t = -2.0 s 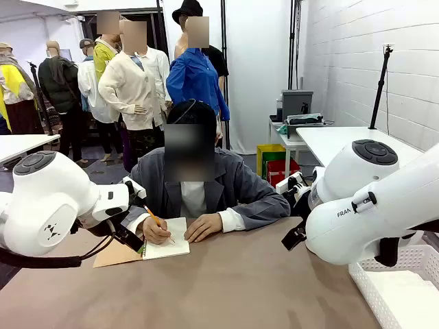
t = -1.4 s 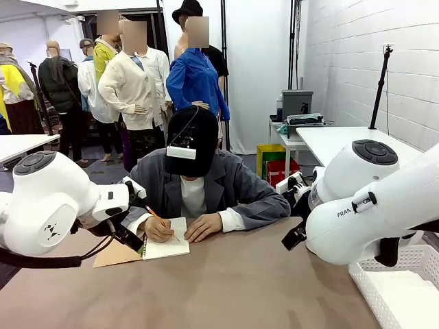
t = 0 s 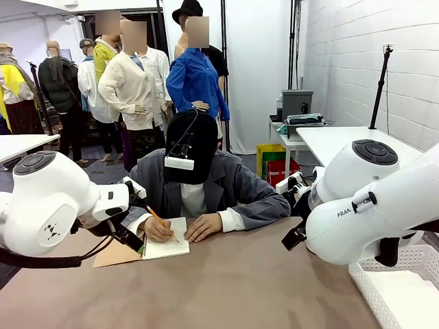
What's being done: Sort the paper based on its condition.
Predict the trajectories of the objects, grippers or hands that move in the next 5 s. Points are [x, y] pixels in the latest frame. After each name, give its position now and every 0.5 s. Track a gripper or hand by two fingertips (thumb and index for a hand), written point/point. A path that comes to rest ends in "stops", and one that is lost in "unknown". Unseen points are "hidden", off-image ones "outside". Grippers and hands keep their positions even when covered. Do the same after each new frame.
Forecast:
robot's left gripper: [144, 252]/[123, 238] [144, 252]/[123, 238] [144, 252]/[123, 238] [144, 252]/[123, 238] [144, 252]/[123, 238] [145, 253]/[124, 239] [144, 255]/[124, 244] [133, 240]/[117, 230] [117, 216]/[104, 206] [109, 188]/[94, 179] [110, 193]/[95, 184]
robot's right gripper: [310, 233]/[287, 248] [310, 233]/[287, 248] [309, 220]/[286, 236] [313, 205]/[291, 224] [313, 203]/[291, 223] [312, 205]/[290, 224] [302, 219]/[279, 237] [284, 214]/[262, 230] [274, 183]/[252, 198] [276, 164]/[254, 178] [274, 166]/[250, 178]

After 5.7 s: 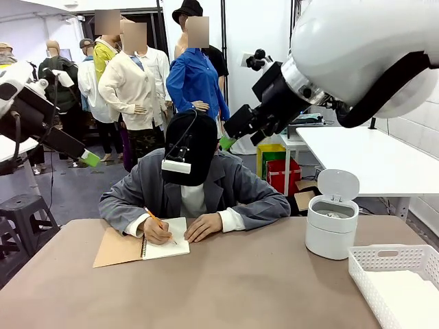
robot's left gripper: [100, 166]/[85, 160] [94, 158]/[78, 151] [93, 160]/[77, 152] [93, 160]/[77, 153] [93, 160]/[77, 153] [93, 160]/[77, 153] [90, 159]/[73, 153] [84, 157]/[66, 151] [79, 154]/[61, 147] stops
robot's right gripper: [251, 145]/[223, 148] [264, 140]/[236, 140] [277, 145]/[249, 151] [277, 143]/[249, 151] [277, 143]/[249, 150] [277, 143]/[249, 150] [278, 145]/[250, 153] [288, 142]/[260, 150] [293, 142]/[264, 149] stops

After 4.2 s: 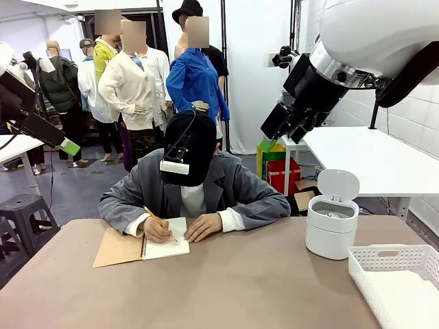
orange pencil: [160, 224] [161, 224] [161, 224] [161, 223] [161, 224] [160, 224] [159, 224] [158, 223] [142, 222] [151, 223] [159, 225]
hand on the left: [168, 228]/[171, 234] [168, 227]/[172, 233] [169, 227]/[172, 233] [169, 227]/[173, 232] [168, 227]/[172, 233] [167, 227]/[170, 233] [165, 227]/[169, 233] [165, 227]/[168, 233] [150, 224]/[154, 230] [159, 226]/[163, 232] [166, 228]/[170, 233]

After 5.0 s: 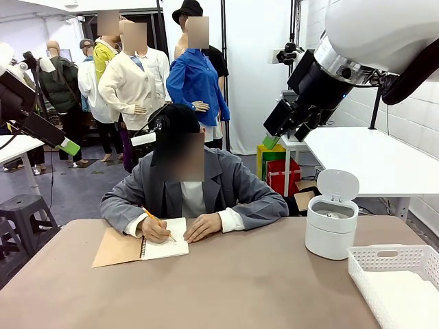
orange pencil: [159, 225] [134, 218] [122, 238] [125, 238] [126, 238] [126, 238] [127, 239] stops
white sheet of notebook paper: [165, 239] [164, 239] [163, 243] [163, 242] [163, 242] [163, 241] [163, 241] [164, 237] [167, 233] [184, 235] [187, 233]
hand on the left: [166, 228]/[170, 233] [143, 221]/[145, 229] [128, 244]/[128, 252] [131, 245]/[130, 252] [132, 245]/[131, 252] [132, 245]/[132, 252] [134, 245]/[132, 252] stops
hand on the right: [188, 230]/[185, 239] [187, 231]/[184, 240] [165, 245]/[163, 261] [166, 241]/[161, 254] [169, 241]/[163, 253] [169, 241]/[164, 251] [169, 243]/[169, 251] [178, 241]/[173, 248] [188, 234]/[181, 242] [206, 234]/[200, 242] [209, 233]/[203, 242]

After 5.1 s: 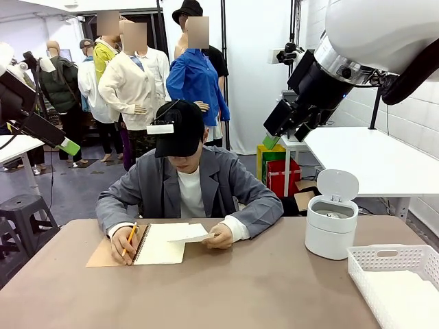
orange pencil: [130, 239] [129, 238] [147, 213] [144, 214] [141, 215] [137, 215] [137, 216] [140, 217] [151, 221] [150, 229] [152, 228]
white sheet of notebook paper: [187, 233] [185, 232] [171, 212] [197, 212] [222, 211] [248, 210] [247, 209] [246, 210] [245, 212] stops
hand on the left: [136, 247]/[135, 254] [137, 244]/[134, 251] [155, 214]/[161, 223] [151, 213]/[156, 221] [148, 213]/[152, 220] [144, 212]/[147, 218] [144, 213]/[147, 219] [147, 215]/[150, 221] [157, 223]/[160, 230] [154, 232]/[159, 239] [156, 232]/[161, 239]
hand on the right: [209, 233]/[202, 241] [208, 232]/[200, 239] [194, 214]/[190, 227] [208, 213]/[203, 224] [222, 212]/[216, 220] [235, 210]/[228, 217] [235, 210]/[228, 217] [235, 211]/[227, 218] [235, 211]/[227, 219] stops
robot's right gripper: [297, 140]/[267, 146] [297, 140]/[267, 146] [297, 140]/[267, 146] [297, 140]/[267, 146] [297, 140]/[267, 146] [297, 140]/[267, 146] [297, 140]/[267, 146] [297, 140]/[267, 146] [297, 140]/[267, 146] [299, 154]/[268, 154] [296, 164]/[264, 149]

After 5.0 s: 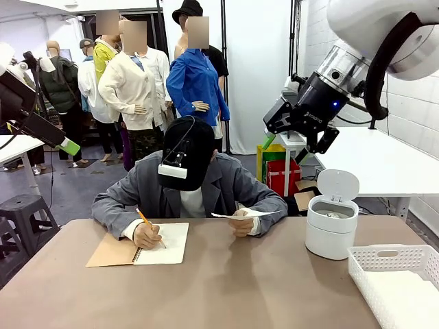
robot's right gripper: [296, 164]/[264, 149] [294, 174]/[265, 152] [295, 175]/[265, 153] [294, 189]/[266, 163] [292, 203]/[267, 178] [279, 219]/[257, 193] [265, 228]/[245, 200] [260, 226]/[245, 206] [253, 219]/[249, 214] [251, 217]/[251, 217] [251, 216]/[251, 216]

